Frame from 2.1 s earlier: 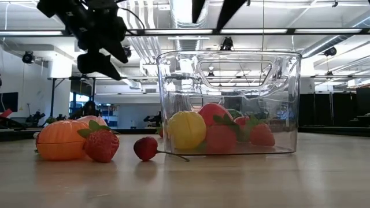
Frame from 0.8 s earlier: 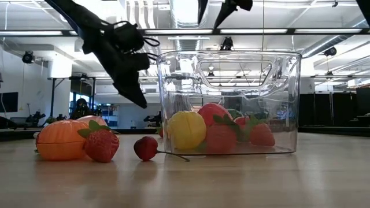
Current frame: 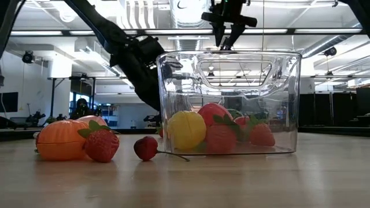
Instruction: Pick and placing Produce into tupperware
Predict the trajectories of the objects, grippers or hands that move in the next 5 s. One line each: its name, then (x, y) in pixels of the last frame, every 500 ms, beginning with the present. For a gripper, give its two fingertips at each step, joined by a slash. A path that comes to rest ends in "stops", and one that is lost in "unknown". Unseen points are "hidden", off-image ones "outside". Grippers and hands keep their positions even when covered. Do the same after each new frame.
small red berry: (163, 132) (163, 132) (163, 132) (163, 132) (163, 132) (163, 132) (163, 132) (163, 132) (159, 130) (149, 125) hidden
robot's left gripper: (168, 114)/(167, 114) (168, 119)/(166, 119) (165, 122)/(163, 122) (169, 122)/(167, 122) (167, 131)/(165, 131) (166, 131)/(165, 131) (165, 133)/(164, 135) (165, 136)/(164, 137) (161, 136)/(160, 137) (155, 109)/(154, 109) (173, 66)/(172, 62)
robot's right gripper: (219, 47)/(230, 47) (227, 57)/(237, 57) (233, 73)/(243, 71) (234, 79)/(243, 76) (235, 77)/(244, 75) (235, 77)/(244, 75) (234, 77)/(243, 75) (234, 77)/(243, 75) (234, 77)/(243, 75) (230, 76)/(240, 74) (239, 51)/(252, 48)

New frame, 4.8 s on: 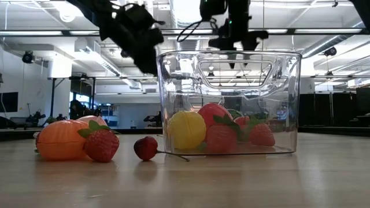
robot's left gripper: (168, 76)/(167, 74) (191, 57)/(189, 51) (204, 80)/(205, 67) (212, 65)/(217, 44) (160, 94)/(169, 89) (155, 98)/(165, 93) (136, 83)/(146, 73) (112, 79)/(121, 70) (111, 74)/(119, 65) (110, 81)/(119, 74) (111, 88)/(121, 81)
robot's right gripper: (233, 68)/(245, 66) (250, 36)/(264, 35) (271, 46)/(285, 43) (270, 48)/(282, 45) (271, 43)/(282, 40) (266, 44)/(277, 41) (225, 71)/(235, 73) (180, 88)/(192, 93) (171, 105)/(182, 109) (173, 117)/(185, 119) (175, 129)/(179, 128)

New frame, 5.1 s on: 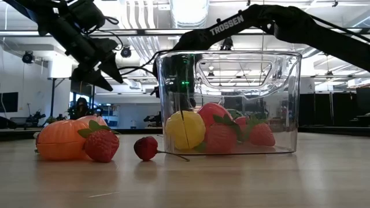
clear plastic container: (229, 103) (229, 103) (229, 103) (229, 103) (231, 102) (234, 101) stops
robot's right gripper: (175, 130)/(180, 128) (176, 131)/(180, 127) (175, 131)/(177, 127) (175, 131)/(177, 127) (174, 130)/(176, 127) (172, 124)/(176, 125) (170, 122)/(173, 122) (168, 121)/(172, 122) (169, 128)/(174, 130) (167, 129)/(172, 129) (162, 129)/(167, 129)

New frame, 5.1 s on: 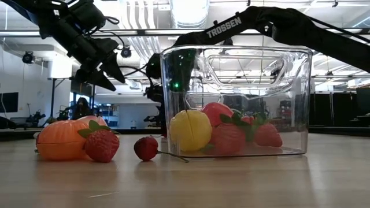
dark red cherry: (165, 134) (165, 134) (165, 134) (165, 130) (166, 111) (184, 82) (191, 76) hidden hidden hidden hidden
robot's left gripper: (115, 87)/(124, 80) (115, 87)/(124, 80) (115, 87)/(124, 80) (115, 87)/(124, 80) (115, 87)/(124, 80) (116, 88)/(124, 81) (116, 89)/(125, 81) (116, 91)/(124, 82) (115, 101)/(123, 90) (97, 101)/(105, 92) (72, 103)/(80, 95)
robot's right gripper: (163, 131)/(167, 131) (163, 131)/(168, 131) (165, 132)/(168, 131) (167, 131)/(168, 131) (160, 101)/(162, 102) (186, 79)/(188, 81) (195, 63)/(197, 65) (199, 47)/(202, 49) (217, 81)/(229, 79) (189, 57)/(210, 58) (187, 55)/(207, 57)

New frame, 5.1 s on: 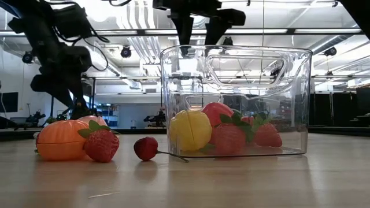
clear plastic container: (236, 101) (236, 101) (236, 101) (236, 101) (236, 101) (236, 101) (236, 101) (236, 101) (236, 101) (224, 101) (209, 103)
yellow toy lemon: (190, 131) (190, 131) (190, 131) (190, 131) (190, 131) (190, 131) (190, 131) (190, 131) (190, 131) (186, 130) (181, 130)
robot's left gripper: (73, 104)/(81, 97) (71, 122)/(79, 116) (77, 134)/(85, 130) (80, 139)/(87, 136) (86, 136)/(89, 135) (113, 96)/(115, 93) (148, 45)/(149, 39) (180, 56)/(180, 50) (193, 74)/(194, 67) (176, 88)/(187, 74) (143, 72)/(155, 63)
robot's right gripper: (186, 55)/(206, 57) (183, 53)/(202, 56) (183, 53)/(202, 56) (183, 53)/(202, 56) (183, 53)/(202, 56) (183, 51)/(202, 53) (192, 12)/(210, 16) (212, 13)/(228, 16) (241, 23)/(257, 25) (248, 29)/(259, 27) (262, 26)/(272, 27)

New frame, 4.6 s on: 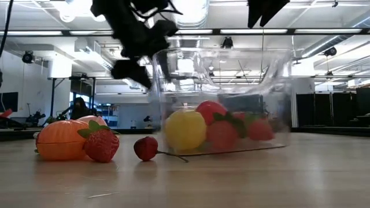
clear plastic container: (221, 101) (206, 103) (191, 105) (205, 107) (228, 107) stops
yellow toy lemon: (185, 130) (179, 130) (174, 130) (189, 130) (210, 130) stops
robot's left gripper: (156, 91)/(169, 82) (145, 72)/(158, 62) (97, 73)/(111, 71) (101, 100)/(116, 97) (124, 109)/(138, 107) (60, 104)/(76, 104) (48, 124)/(66, 123) (46, 138)/(63, 138) (55, 142)/(65, 141) (82, 125)/(87, 125) (167, 32)/(170, 27)
robot's right gripper: (250, 28)/(261, 26) (267, 27)/(277, 28) (270, 28)/(280, 30) (264, 27)/(274, 29) (261, 26)/(272, 28) (257, 24)/(268, 27) (254, 25)/(266, 28) stops

